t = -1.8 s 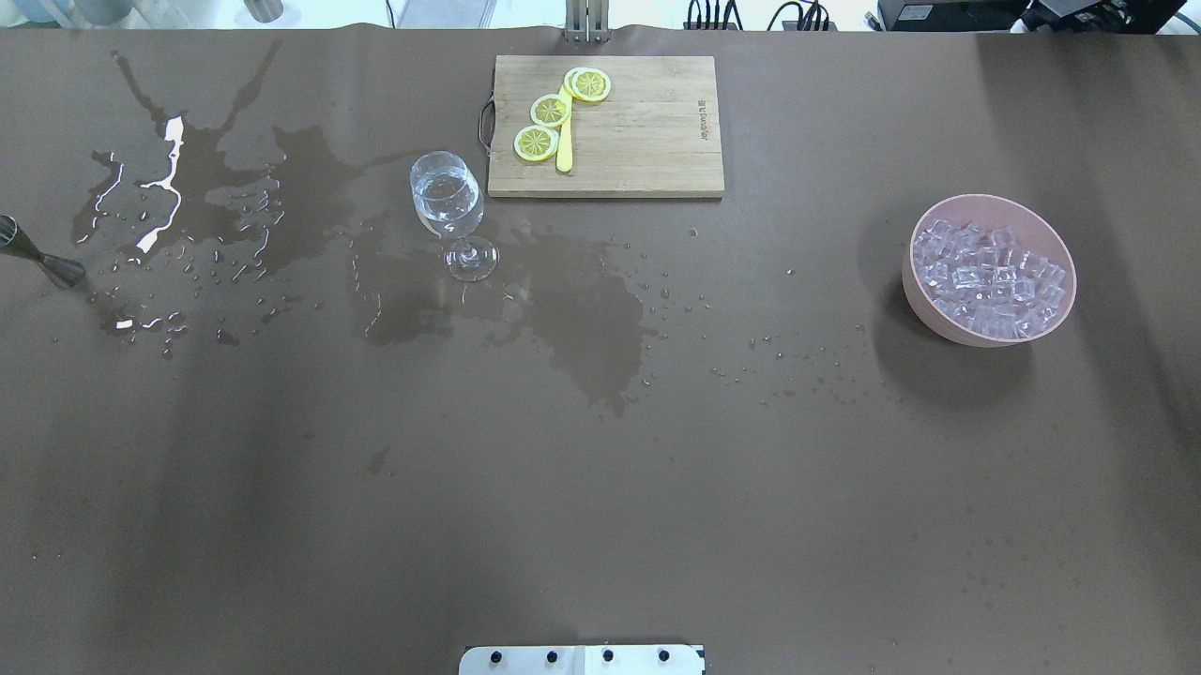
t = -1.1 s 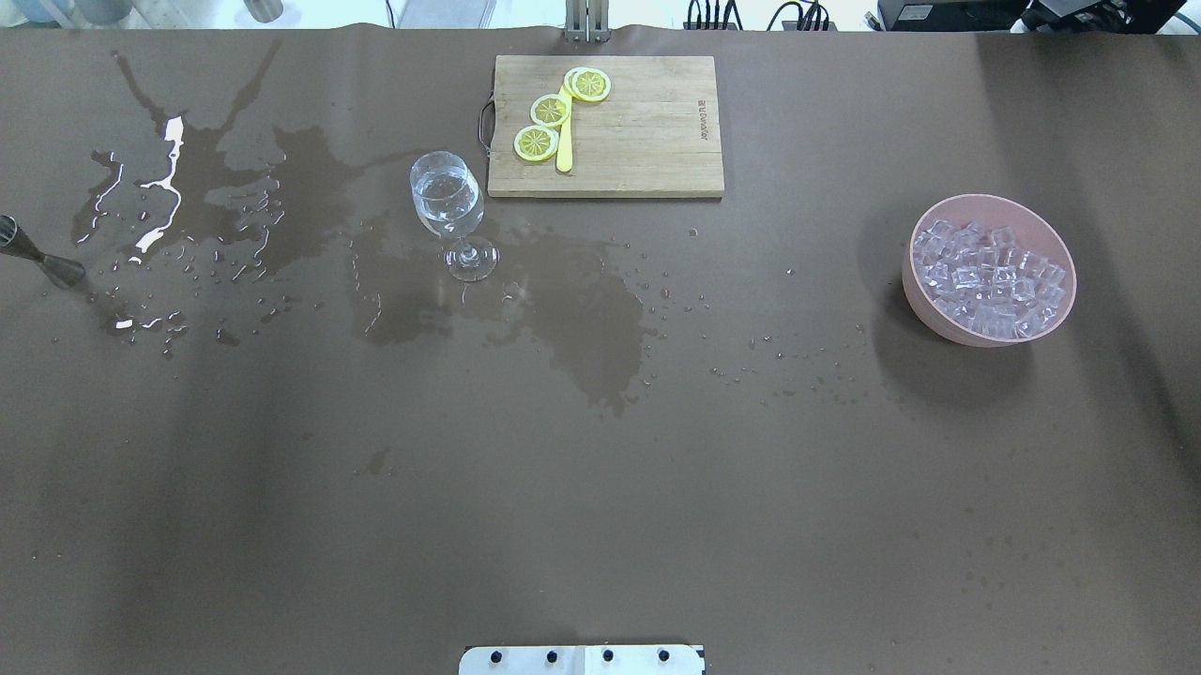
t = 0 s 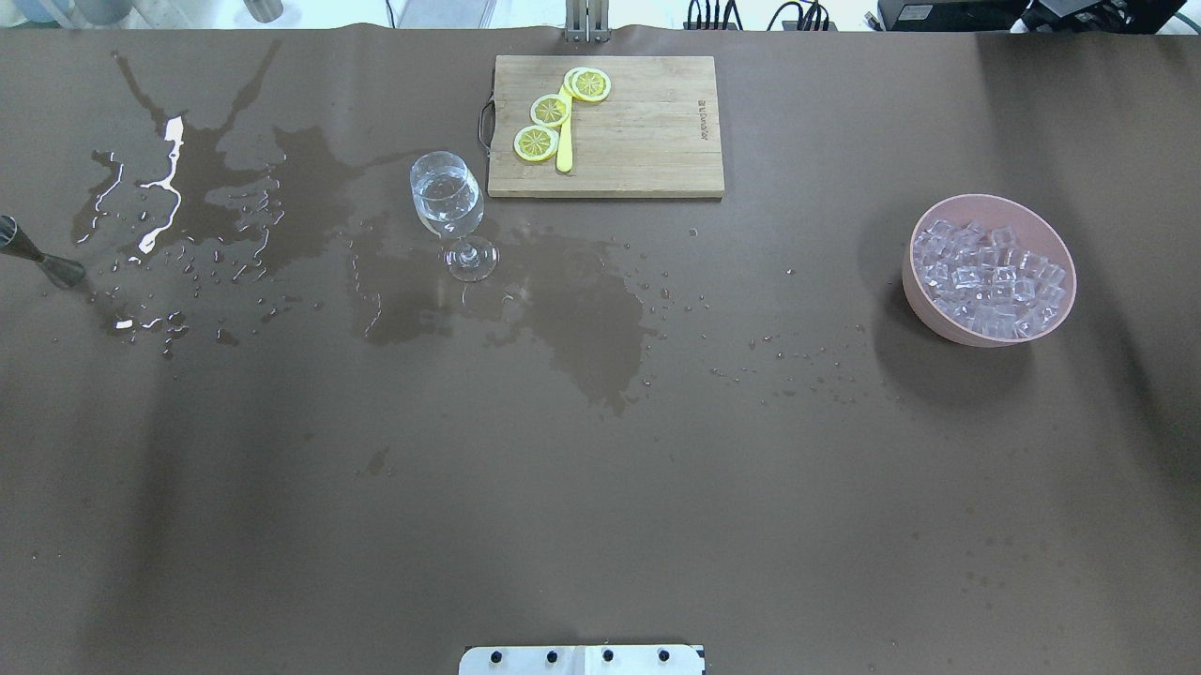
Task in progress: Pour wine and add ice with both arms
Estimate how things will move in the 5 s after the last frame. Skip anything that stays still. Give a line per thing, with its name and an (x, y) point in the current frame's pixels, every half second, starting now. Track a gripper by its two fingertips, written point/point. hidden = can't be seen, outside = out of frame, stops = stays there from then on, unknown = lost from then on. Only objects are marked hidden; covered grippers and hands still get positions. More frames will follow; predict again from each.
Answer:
robot's left gripper: outside outside outside outside outside outside/(5, 237) outside/(23, 254) outside/(41, 267) outside/(60, 262) (14, 269)/(79, 262) (15, 273)/(79, 266)
robot's right gripper: outside (1190, 83)/outside (1048, 103)/(1123, 110) (956, 155)/(1025, 161) (928, 195)/(989, 199) (965, 233)/(1021, 237) (960, 251)/(1005, 254) (933, 266)/(978, 268) (942, 278)/(979, 280) (956, 283)/(972, 284) (961, 280)/(961, 280)

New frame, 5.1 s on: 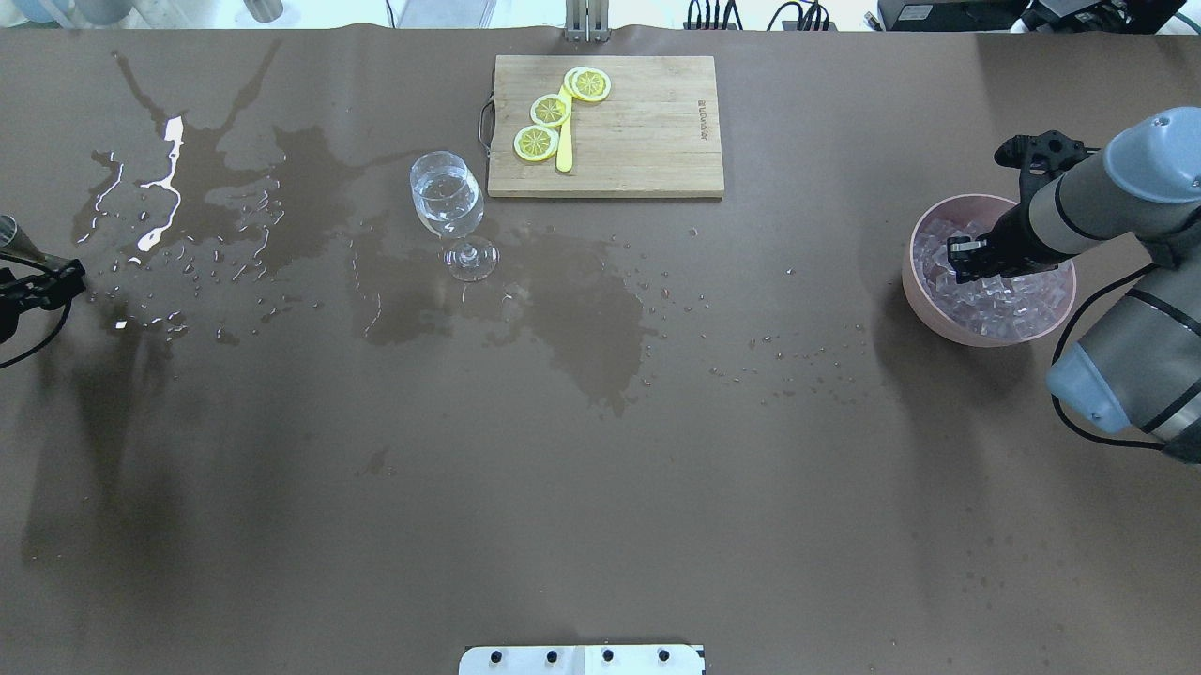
clear ice cube: (968, 281) (968, 281) (968, 281) (975, 288) (980, 292) (983, 292) (981, 291) (980, 289) (981, 285) (988, 271) (992, 227)
robot's left gripper: (14, 274)/(79, 266) (19, 270)/(78, 264) (10, 258)/(69, 251) (2, 250)/(61, 243) outside/(57, 232) (3, 238)/(60, 229) (11, 240)/(61, 232) (18, 238)/(58, 231) (21, 238)/(54, 233) (35, 235)/(59, 231) (49, 229)/(65, 227)
robot's right gripper: (959, 279)/(959, 279) (959, 279)/(967, 280) (950, 282)/(999, 286) (960, 290)/(1007, 294) (974, 293)/(994, 295) (974, 293)/(994, 294) (972, 289)/(995, 291) (970, 287)/(1007, 290) (977, 286)/(1001, 288) (982, 275)/(1000, 277) (983, 216)/(1001, 219)

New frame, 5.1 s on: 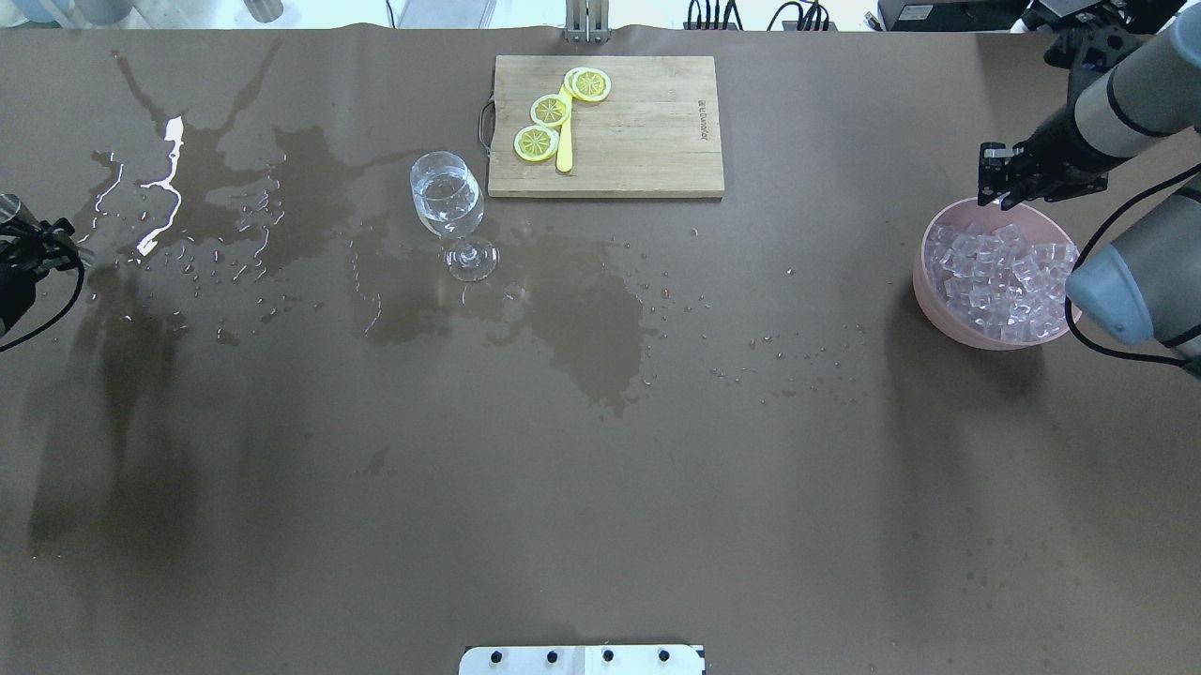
steel jigger: (37, 234) (42, 212) (42, 179) (41, 127) (134, 82) (273, 88) (335, 118) (341, 143) (338, 150) (345, 149) (356, 144)
clear ice cube: (991, 206) (980, 143) (983, 106) (984, 93) (988, 90) (999, 94) (1002, 94) (1000, 93) stops
robot's left gripper: (52, 227)/(67, 225) (61, 209)/(77, 208) (63, 175)/(80, 176) (50, 131)/(70, 133) (136, 79)/(156, 82) (289, 99)/(308, 105) (335, 124)/(354, 130) (335, 143)/(353, 151) (328, 149)/(345, 157) (335, 147)/(353, 156) (346, 135)/(363, 145)
robot's right gripper: (981, 202)/(999, 205) (967, 140)/(987, 144) (970, 102)/(989, 106) (968, 90)/(989, 94) (970, 89)/(992, 92) (984, 92)/(1006, 94) (986, 92)/(1008, 94) (982, 92)/(1005, 94) stops

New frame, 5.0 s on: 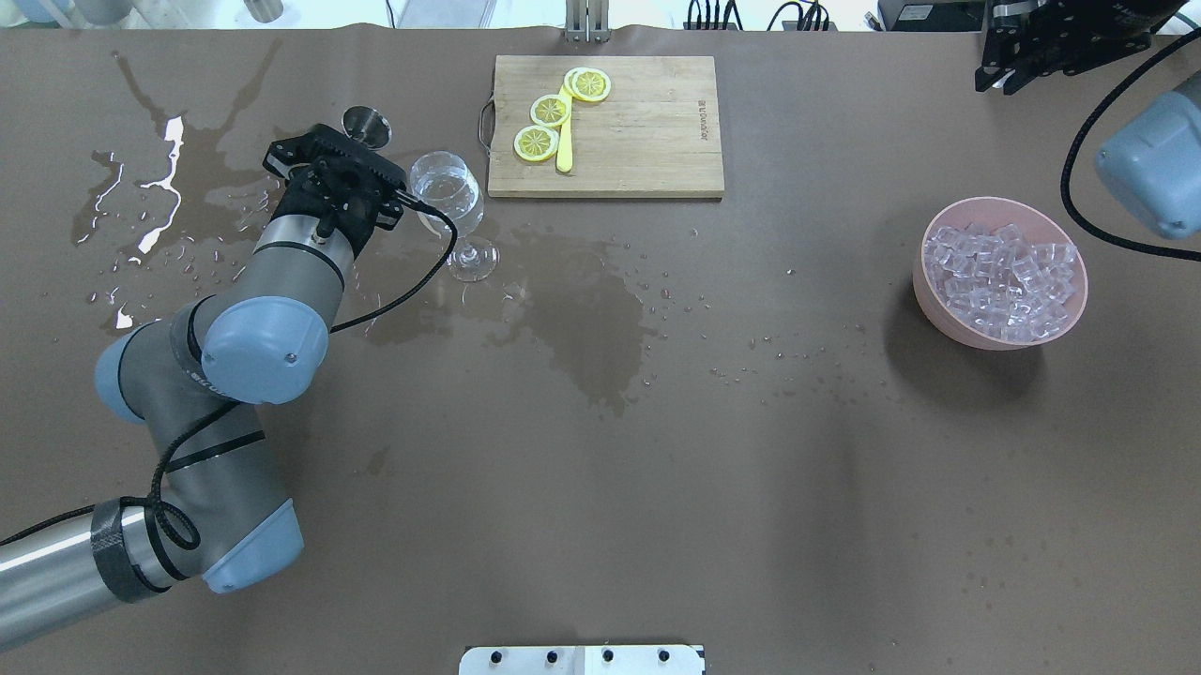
clear ice cube: (995, 88) (989, 85) (986, 83) (986, 83) (987, 85) (981, 90) (965, 99) (930, 108) (888, 105) (846, 102) (801, 94)
robot's left gripper: (347, 136)/(364, 146) (343, 127)/(359, 138) (340, 126)/(357, 136) (346, 119)/(362, 130) (341, 111)/(356, 123) (334, 112)/(349, 124) (339, 115)/(354, 127) stops
robot's right gripper: (976, 86)/(999, 89) (973, 85)/(995, 87) (968, 81)/(990, 83) (969, 81)/(992, 84) (971, 82)/(994, 84) (963, 90)/(985, 92) (942, 104)/(964, 105) (922, 111)/(944, 112) (881, 115)/(902, 114) (830, 106)/(852, 103) (781, 99)/(802, 96)

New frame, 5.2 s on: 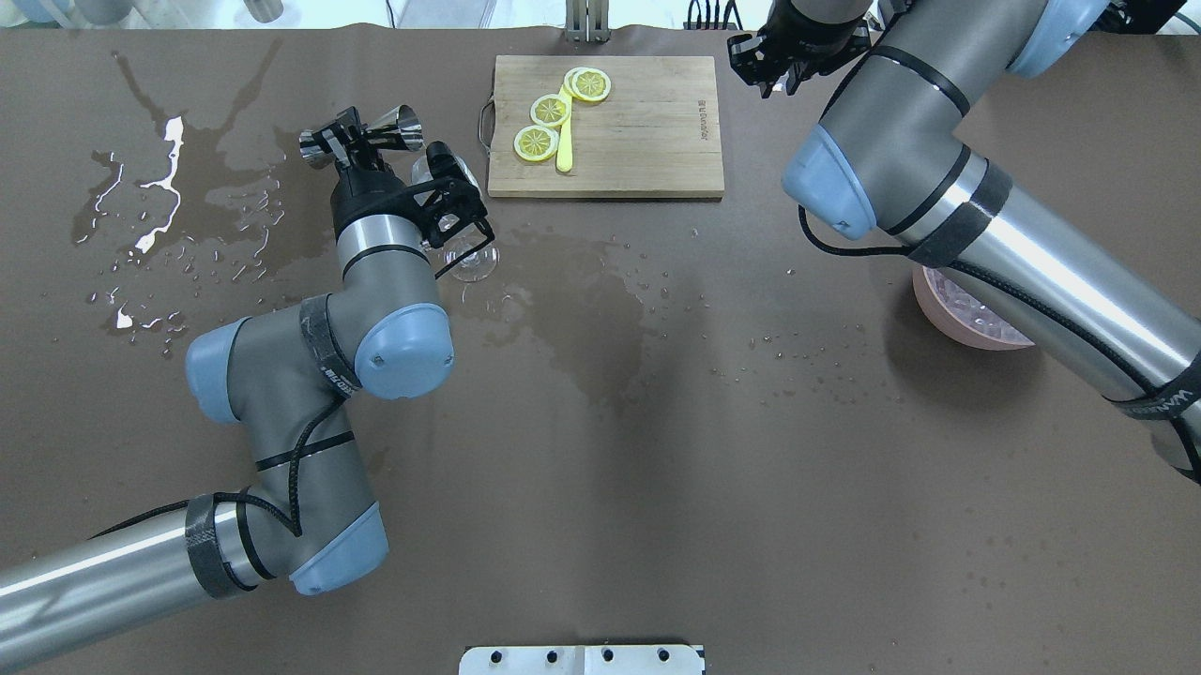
steel jigger: (362, 137) (359, 132) (352, 125) (356, 120) (356, 118) (276, 123) (156, 105) hidden hidden hidden hidden
clear ice cube: (779, 90) (767, 83) (767, 82) (770, 83) (771, 85) (729, 92) (637, 107) (551, 134) (465, 161) (438, 168) (424, 173)
robot's left gripper: (348, 114)/(358, 128) (344, 106)/(354, 120) (337, 100)/(346, 114) (341, 91)/(351, 106) (338, 99)/(352, 112) (271, 109)/(289, 121) (129, 97)/(149, 107) outside outside outside outside
robot's right gripper: (765, 95)/(785, 92) (752, 89)/(772, 86) (753, 89)/(773, 85) (757, 90)/(777, 87) (758, 89)/(778, 86) (724, 97)/(744, 93) (622, 114)/(643, 112) (519, 149)/(541, 148) (444, 170)/(466, 168) (415, 173)/(437, 172) (422, 177)/(443, 175)

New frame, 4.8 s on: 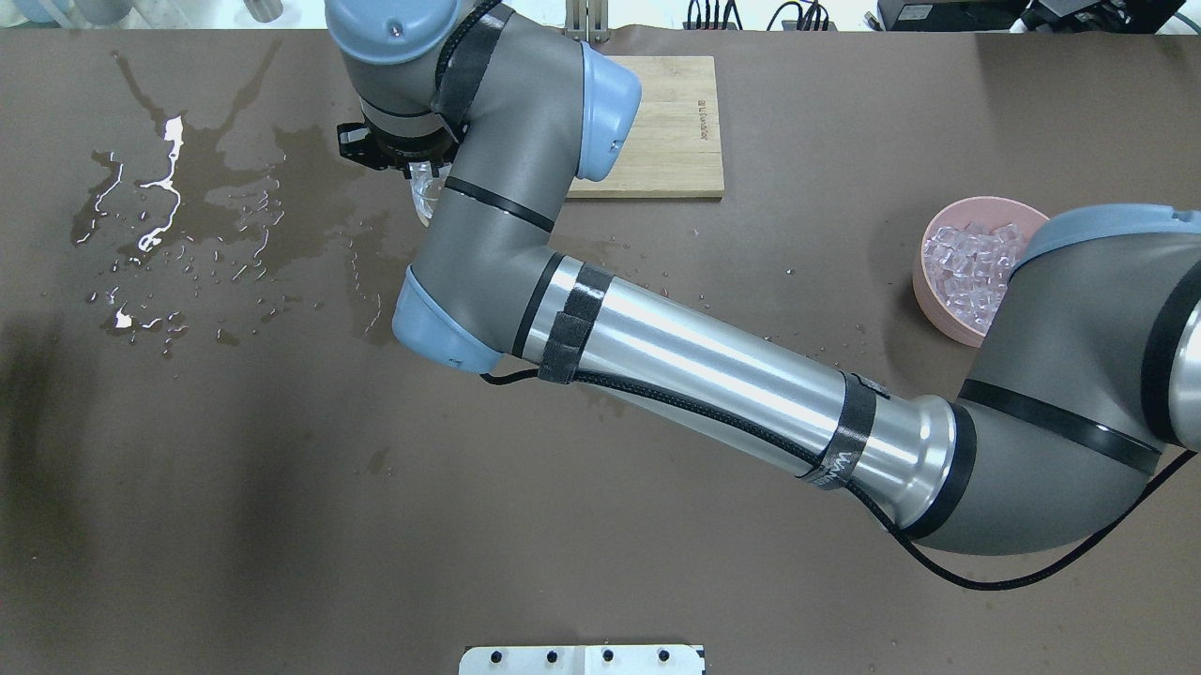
steel jigger: hidden hidden (3, 261) (21, 265) (30, 272) stops
clear ice cube: (420, 173) (431, 177) (445, 194) (449, 200) stops
robot's left gripper: outside outside (11, 244)/(26, 245) (37, 254)/(52, 255) (48, 259)/(62, 261) (31, 257)/(80, 263) (5, 268)/(68, 276) outside/(36, 294) outside/(10, 315) outside outside
robot's right gripper: (419, 176)/(440, 175) (423, 176)/(447, 175) (403, 144)/(486, 139) (544, 69)/(623, 65) (736, 43)/(810, 39) (894, 43)/(968, 38) (983, 32)/(1058, 29) (1076, 48)/(1151, 45) (1159, 82)/outside outside outside

